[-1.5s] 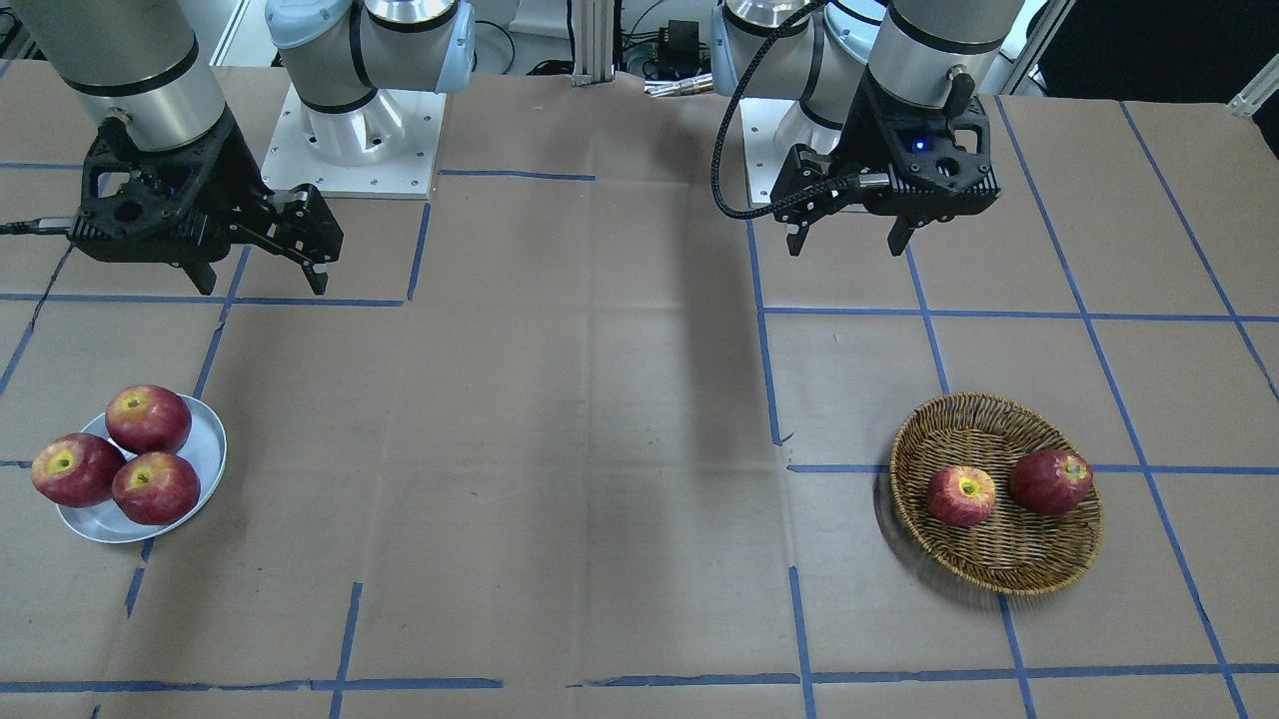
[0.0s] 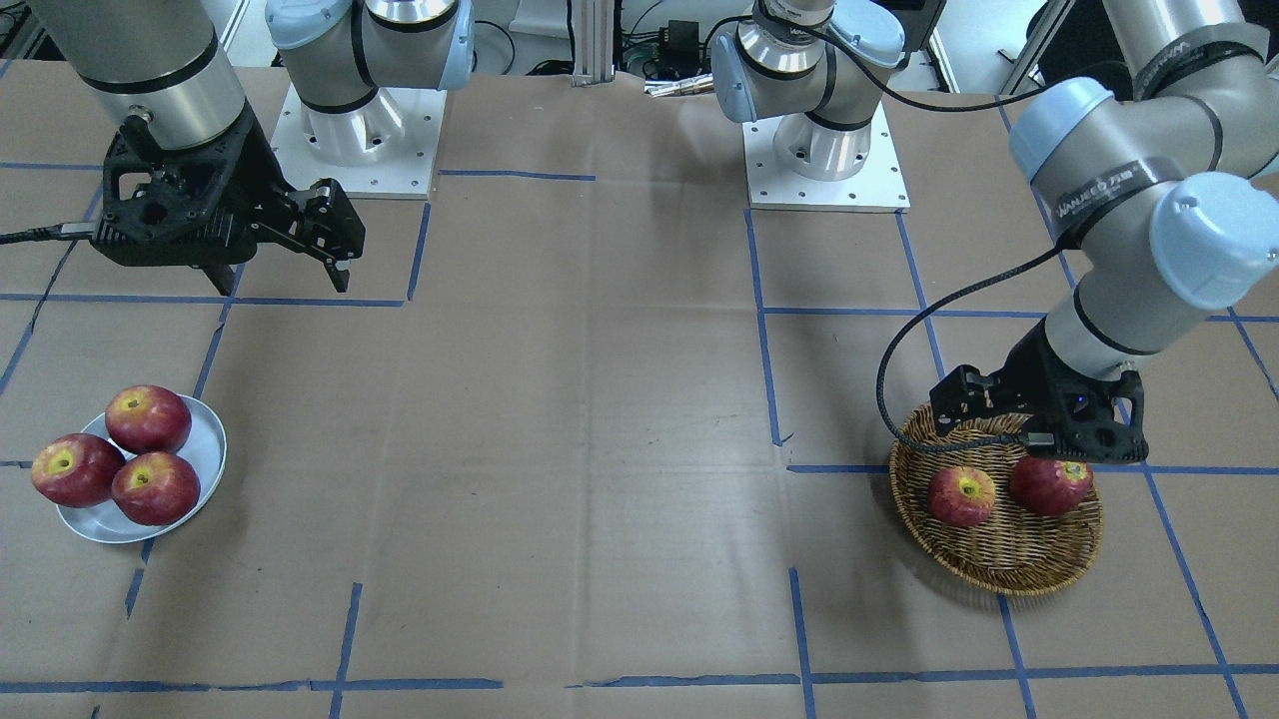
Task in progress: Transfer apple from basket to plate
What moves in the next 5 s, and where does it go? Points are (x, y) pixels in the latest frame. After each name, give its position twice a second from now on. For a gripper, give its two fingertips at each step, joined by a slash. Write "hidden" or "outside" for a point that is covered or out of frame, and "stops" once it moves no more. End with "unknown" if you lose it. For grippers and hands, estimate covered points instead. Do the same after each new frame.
red-yellow apple: (961, 495) (961, 495) (961, 495) (924, 486) (845, 467) (767, 448) (698, 448) (635, 459) (582, 467) stops
robot's left gripper: (1018, 436)/(941, 430) (1011, 476)/(939, 473) (998, 487)/(930, 485) (985, 490)/(935, 489) (1007, 472)/(961, 471) (828, 435)/(782, 431) (672, 450)/(629, 445) (612, 469)/(571, 461) (610, 469)/(561, 459) (627, 470)/(553, 456) (745, 453)/(657, 442)

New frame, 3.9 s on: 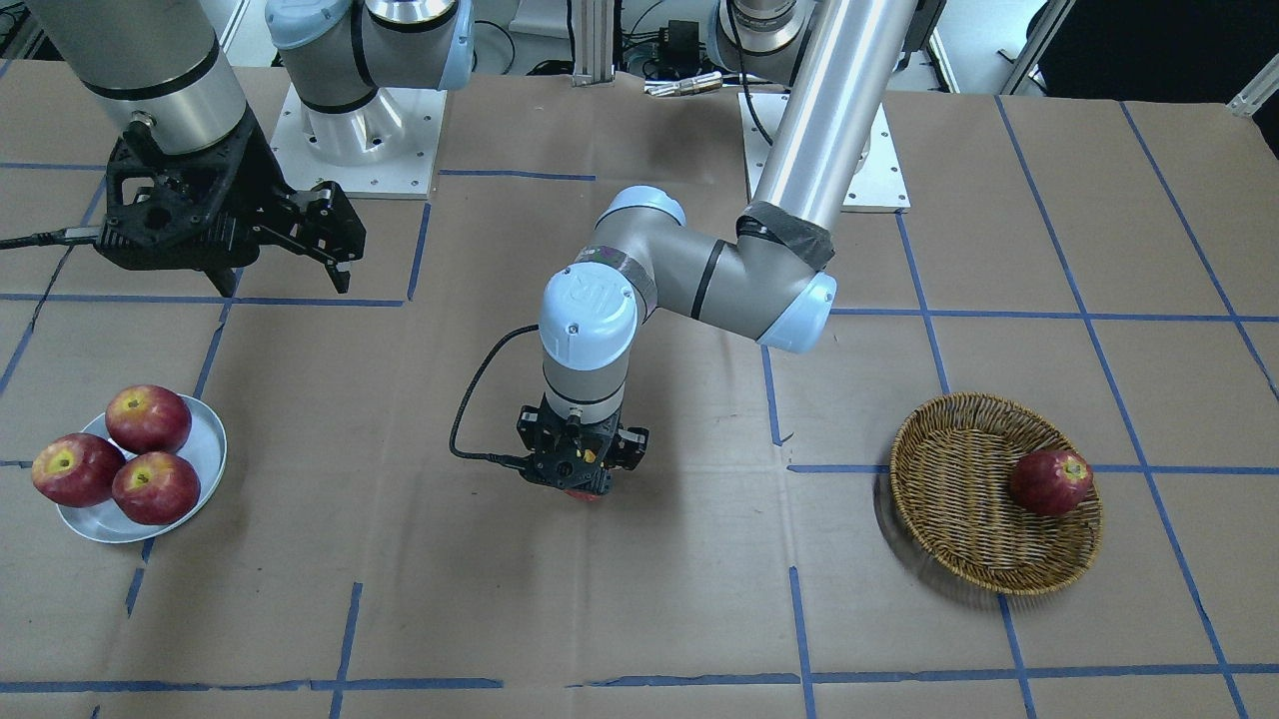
red-yellow apple: (582, 467) (582, 467) (582, 467) (582, 467) (582, 467) (582, 467) hidden hidden hidden (474, 461) (295, 449)
robot's left gripper: (607, 468)/(564, 460) (622, 471)/(549, 457) (720, 458)/(634, 448) (886, 346)/(788, 342) (930, 242)/(833, 241) (923, 286)/(829, 286) (917, 311)/(825, 311) stops
robot's right gripper: (342, 285)/(238, 288) (342, 283)/(238, 287) (347, 287)/(243, 291) (454, 332)/(357, 335) (586, 402)/(501, 405) (628, 448)/(551, 450) (619, 467)/(546, 468) (613, 474)/(548, 475) (601, 477)/(554, 476) (475, 465)/(421, 461) (258, 455)/(199, 457)

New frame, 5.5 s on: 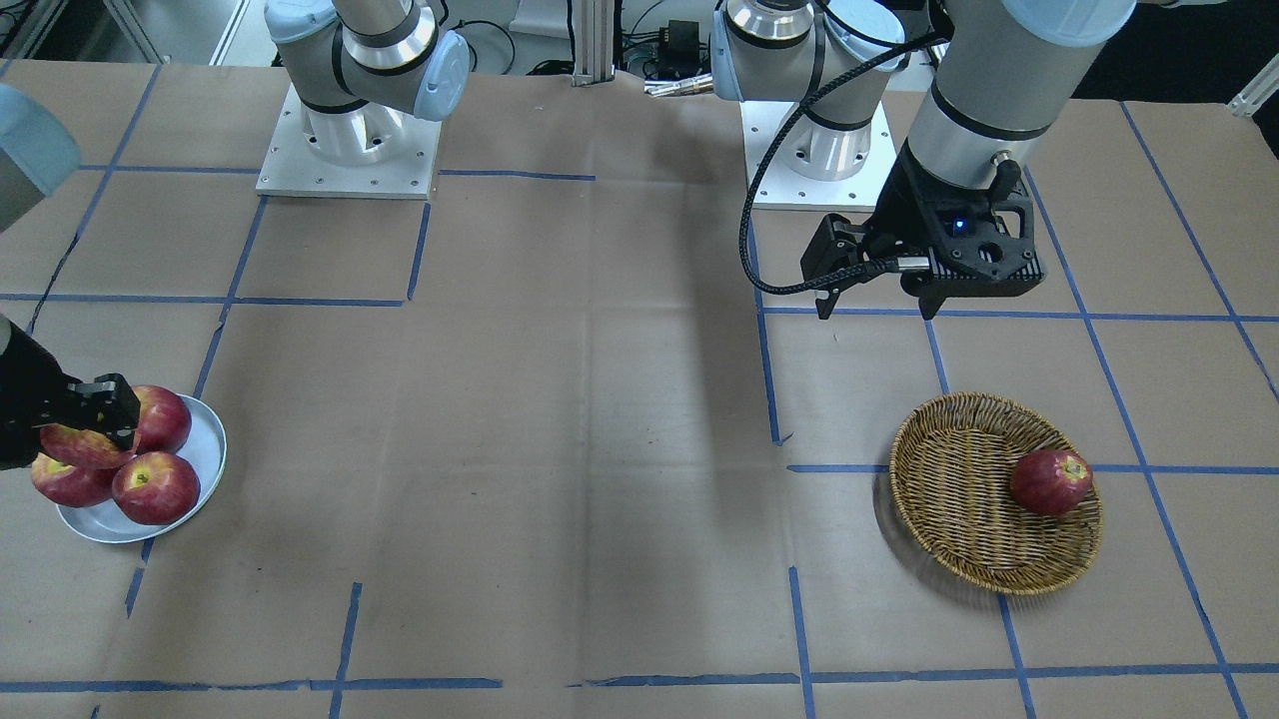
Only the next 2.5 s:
robot's right gripper: (133, 444)/(73, 453) (126, 439)/(70, 450) (131, 448)/(76, 460) (122, 437)/(28, 455) (114, 384)/(9, 401) (253, 279)/(150, 285)

